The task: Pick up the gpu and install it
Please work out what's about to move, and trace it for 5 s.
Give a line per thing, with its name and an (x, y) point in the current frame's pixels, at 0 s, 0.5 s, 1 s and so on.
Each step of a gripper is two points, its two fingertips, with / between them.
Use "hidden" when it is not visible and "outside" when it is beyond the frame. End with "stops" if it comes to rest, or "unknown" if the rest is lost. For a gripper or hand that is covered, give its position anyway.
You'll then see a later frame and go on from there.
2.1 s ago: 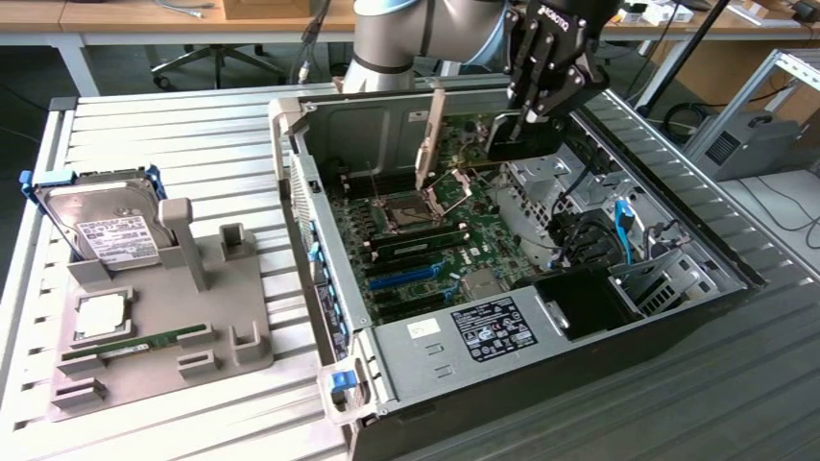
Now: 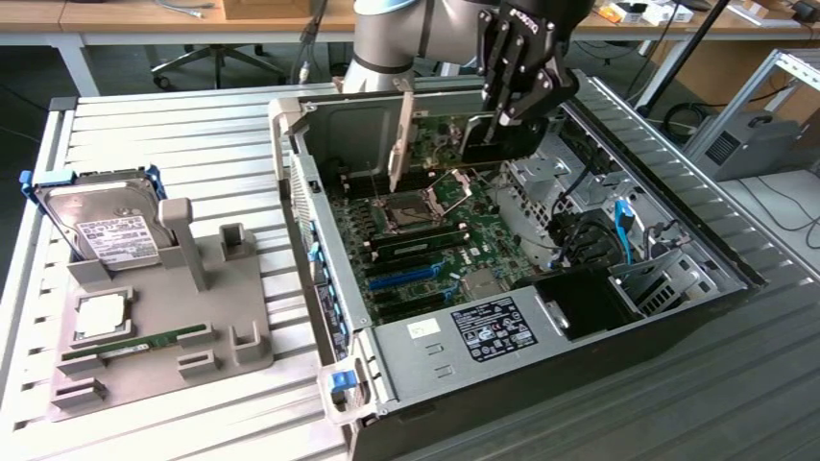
graphics card: (469, 140) (465, 146) (461, 152) (458, 157) (456, 162) (453, 166) (452, 168) (450, 175) (449, 184) (447, 193) (440, 208)
gripper: (487, 124)/(495, 135) (483, 131)/(490, 143) (480, 136)/(487, 148) (477, 142)/(484, 154) (475, 146)/(482, 158) (472, 151)/(479, 163) (471, 154)/(478, 165) (469, 161)/(476, 173) (467, 167)/(474, 178) (466, 177)/(473, 189) (457, 196)/(463, 208)

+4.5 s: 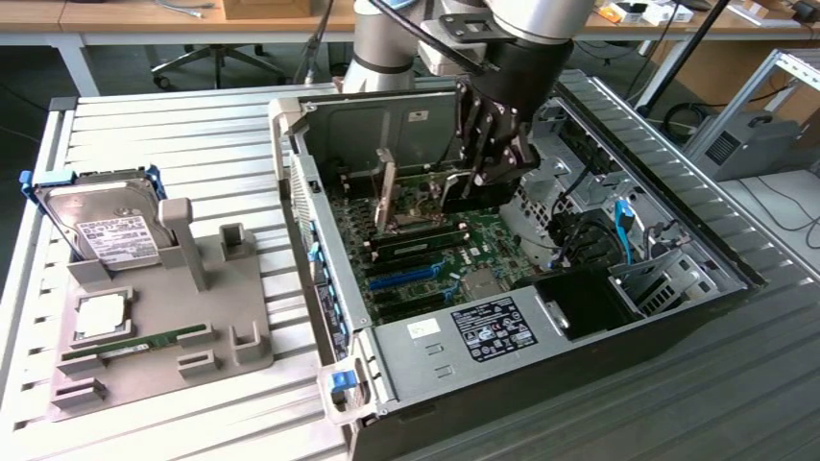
graphics card: (447, 193) (440, 208) (434, 221) (432, 225) (430, 228) (427, 230) (425, 232) (424, 234) (423, 236) stops
gripper: (466, 177)/(473, 189) (457, 196)/(463, 208) (450, 210)/(456, 222) (448, 214)/(454, 226) (446, 218)/(452, 229) (443, 219)/(448, 231) (439, 220)/(445, 232) (439, 223)/(445, 234) (439, 225)/(445, 236) stops

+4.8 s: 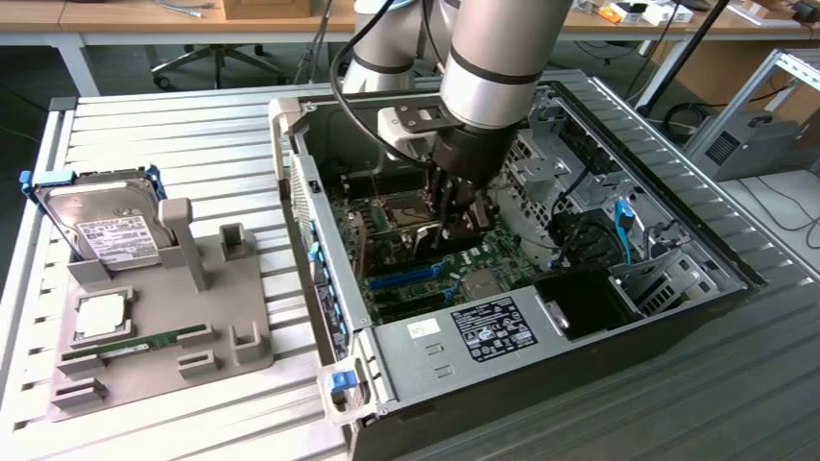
graphics card: (422, 239) (419, 241) (417, 243) (414, 244) (413, 245) (412, 246) stops
gripper: (437, 228)/(443, 241) (434, 230)/(440, 242) (434, 231)/(440, 244) (429, 233)/(435, 245) (427, 233)/(433, 246) (425, 234)/(430, 246) stops

